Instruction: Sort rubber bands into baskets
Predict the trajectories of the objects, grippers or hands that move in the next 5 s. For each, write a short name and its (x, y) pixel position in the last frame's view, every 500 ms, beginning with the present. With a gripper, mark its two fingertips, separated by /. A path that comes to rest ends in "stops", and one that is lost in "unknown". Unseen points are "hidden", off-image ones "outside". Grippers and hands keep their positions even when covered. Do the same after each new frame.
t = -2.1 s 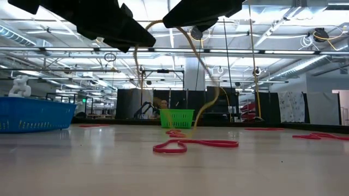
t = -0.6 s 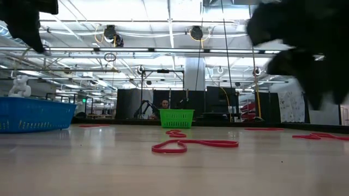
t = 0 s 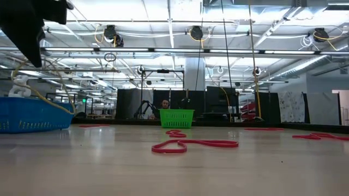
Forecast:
yellow rubber band: (43, 87) (54, 108) (59, 114) stops
yellow rubber band: hidden hidden hidden hidden hidden hidden (281, 72) (257, 65) (220, 53) (224, 55) (232, 57)
robot's left gripper: (39, 67)/(39, 67) (36, 77)/(30, 77) (41, 79)/(33, 80) (48, 79)/(39, 78) (91, 41)/(77, 30) outside outside (198, 5)/outside (218, 13)/outside (219, 25)/(222, 6) (219, 27)/(221, 7)
robot's right gripper: outside outside outside outside outside (344, 86)/(344, 86) (293, 47)/(293, 47) outside (227, 6)/(227, 6) stops

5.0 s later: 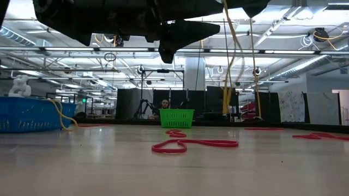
yellow rubber band: (232, 57) (233, 59) (231, 58) (222, 58) (218, 60) (209, 51) (192, 29) (143, 37) (95, 54) (55, 73) (39, 82)
robot's left gripper: (219, 27)/(221, 7) (219, 26)/(221, 6) (219, 32)/(221, 14) (220, 34)/(220, 16) (222, 24)/(223, 18) (222, 21)/(222, 21) (202, 14)/(202, 14) (153, 21)/(152, 21) (97, 49)/(97, 49) (54, 60)/(53, 60) (44, 61)/(44, 61)
robot's right gripper: (225, 7)/(225, 7) (223, 9)/(223, 9) (223, 9)/(223, 9) (218, 14)/(218, 14) (216, 16)/(216, 16) (217, 17)/(216, 18) outside/(227, 5) outside/(230, 1) outside/(232, 5) outside/(233, 7) outside/(234, 8)

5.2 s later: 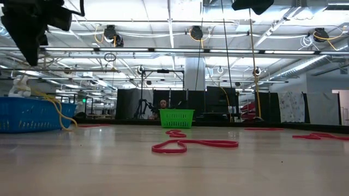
yellow rubber band: (59, 114) (59, 114) (59, 114) (59, 114) (59, 114) (59, 114) (60, 114) (61, 115) (61, 109) (42, 96) (28, 90)
yellow rubber band: (35, 85) (40, 95) (51, 106) (57, 107) (58, 107) (58, 107) (58, 107) (58, 107) (60, 109) (41, 97) (26, 92)
robot's left gripper: (34, 65)/(34, 65) (44, 73)/(43, 72) (49, 82)/(45, 80) (55, 84)/(47, 82) (82, 107)/(74, 109) (87, 116)/(78, 118) (83, 115)/(66, 120) (75, 127)/(58, 133) (78, 115)/(78, 116) (63, 76)/(63, 76) (37, 92)/(37, 92)
robot's right gripper: outside/(234, 8) outside/(235, 10) outside/(237, 9) outside/(237, 9) outside/(237, 10) (249, 6)/(240, 17) (254, 15)/(243, 25) (253, 12)/(242, 22) (252, 12)/(242, 22) (252, 12)/(242, 22) outside

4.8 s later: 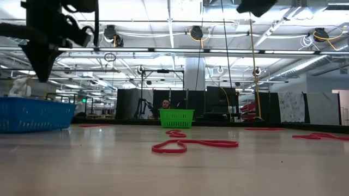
red rubber band: (323, 136) (323, 136) (323, 136) (323, 136) (323, 136) (323, 136) (323, 136) (323, 136) (318, 133) (283, 106) (214, 38)
robot's left gripper: (42, 81)/(42, 81) (43, 94)/(40, 95) (61, 78)/(55, 78) (113, 39)/(108, 34) outside outside outside outside outside outside (99, 28)/(96, 22)
robot's right gripper: (250, 3)/(240, 14) outside outside (280, 2)/(274, 15) (321, 52)/(316, 61) (333, 84)/(327, 88) (314, 96)/(311, 98) (316, 125)/(312, 124) (326, 142)/(323, 141) (276, 94)/(276, 94) (205, 30)/(205, 30)

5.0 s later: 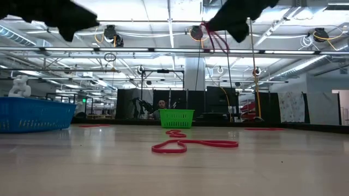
robot's left gripper: (99, 23)/(97, 17) (95, 54)/(97, 52) (91, 65)/(95, 63) (92, 65)/(95, 63) (94, 63)/(97, 61) (94, 63)/(97, 61) (94, 63)/(97, 61) (95, 63)/(97, 61) (96, 63)/(98, 60) (96, 64)/(98, 61) (98, 64)/(100, 61)
robot's right gripper: (209, 30)/(209, 30) (107, 16)/(107, 16) outside outside outside outside outside (87, 55)/(89, 60) (168, 86)/(166, 88) (177, 120)/(176, 120) (173, 133)/(171, 131)

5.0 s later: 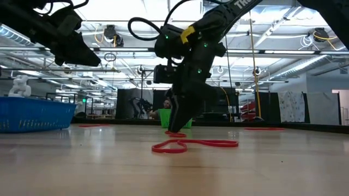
red rubber band: (176, 133) (176, 133) (178, 126) (138, 97) (71, 30) (21, 24) hidden hidden hidden hidden hidden
robot's left gripper: (98, 65)/(100, 62) (99, 64)/(101, 61) (101, 61)/(103, 58) (97, 68)/(99, 66) (95, 71)/(96, 69) (90, 71)/(93, 72) (82, 79)/(86, 80) stops
robot's right gripper: (174, 133)/(171, 131) (175, 134)/(175, 134) (180, 119)/(180, 119) (147, 66)/(147, 66) outside outside outside outside outside outside outside

